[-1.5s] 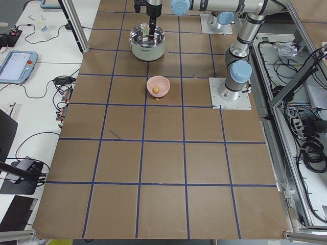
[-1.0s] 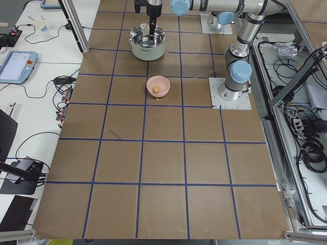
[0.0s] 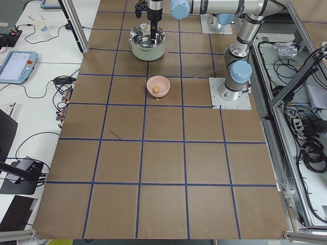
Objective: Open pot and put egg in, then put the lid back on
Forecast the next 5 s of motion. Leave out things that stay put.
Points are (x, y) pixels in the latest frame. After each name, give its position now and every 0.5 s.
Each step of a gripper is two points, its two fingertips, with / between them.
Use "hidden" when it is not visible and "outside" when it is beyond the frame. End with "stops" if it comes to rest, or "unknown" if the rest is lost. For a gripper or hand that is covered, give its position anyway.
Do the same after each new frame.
robot's left gripper: (153, 43)/(153, 33) (157, 56)/(157, 46) (161, 76)/(162, 66) (160, 85)/(166, 76) (156, 87)/(163, 78) (153, 88)/(159, 80) (152, 87)/(158, 79) (151, 88)/(157, 80) (152, 90)/(157, 81) (154, 92)/(159, 83) (155, 92)/(159, 84)

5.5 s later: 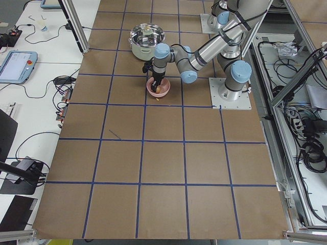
brown egg: (158, 89) (158, 89) (157, 89) (157, 89) (156, 85) (155, 76) (156, 50) (156, 37) stops
robot's left gripper: (155, 92)/(159, 85) (155, 92)/(159, 85) (156, 92)/(159, 86) (155, 91)/(158, 86) (154, 89)/(157, 85) (153, 81)/(156, 76) (152, 51)/(154, 46) (155, 39)/(157, 34) stops
robot's right gripper: outside outside outside outside outside outside outside outside outside (151, 16)/(152, 9) (149, 29)/(150, 22)

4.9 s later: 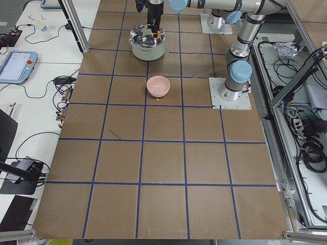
brown egg: (158, 35) (158, 35) (158, 35) (158, 35) (154, 33) (150, 31) (148, 34) (147, 39) (147, 43) stops
glass pot lid: (147, 34) (147, 34) (147, 34) (147, 34) hidden hidden hidden hidden hidden hidden (149, 19)
robot's left gripper: (155, 38)/(157, 33) (155, 38)/(157, 33) (155, 38)/(157, 33) (155, 38)/(157, 33) (155, 38)/(156, 33) (149, 35)/(150, 30) (145, 35)/(147, 31) (145, 36)/(147, 32) (144, 36)/(149, 28) (146, 33)/(150, 25) (150, 35)/(153, 26)
robot's right gripper: (149, 29)/(150, 21) (148, 32)/(148, 25) (148, 34)/(148, 26) (148, 33)/(148, 29) (144, 21)/(145, 17) (146, 0)/outside outside outside outside outside (149, 14)/(150, 10)

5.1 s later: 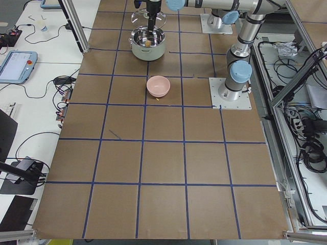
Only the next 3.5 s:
glass pot lid: (149, 19) (146, 32) (145, 33) (145, 32) (147, 34) stops
robot's right gripper: (148, 17)/(149, 13) (146, 31)/(146, 27) (146, 33)/(147, 29) (145, 30)/(146, 26) (147, 31)/(147, 27) (147, 32)/(148, 26) (143, 20)/(144, 13) outside

